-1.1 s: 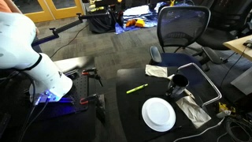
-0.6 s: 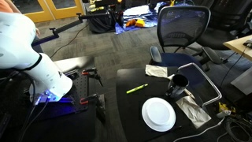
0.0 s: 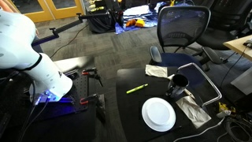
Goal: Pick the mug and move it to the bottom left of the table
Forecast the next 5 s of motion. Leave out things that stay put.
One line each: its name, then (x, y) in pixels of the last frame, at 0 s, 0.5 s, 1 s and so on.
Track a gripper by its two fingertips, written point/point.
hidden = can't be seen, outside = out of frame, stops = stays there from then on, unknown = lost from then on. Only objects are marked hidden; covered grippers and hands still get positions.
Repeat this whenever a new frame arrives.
gripper: (119, 9)/(112, 9) (143, 27)/(132, 23) (152, 36)/(140, 31) (158, 36)/(145, 31) (173, 51)/(160, 45) (178, 64)/(164, 57) (179, 71)/(166, 63) (180, 76)/(167, 67) (178, 78)/(166, 69) (176, 84)/(165, 74) (174, 82)/(169, 77)

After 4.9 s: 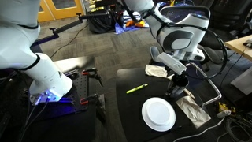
dark mug: (177, 86) (178, 85) (176, 84) (170, 81) (155, 75) (141, 68) (133, 65) (133, 66) (136, 68) stops
gripper: (175, 82)/(168, 77) (174, 80)/(172, 79) (173, 80)/(171, 79) (166, 76)/(164, 75) (150, 66)/(149, 66) (136, 60)/(135, 59) (130, 60)/(129, 59) (130, 60)/(129, 59) (132, 63)/(132, 62) (134, 64)/(133, 63) (136, 63)/(133, 61)

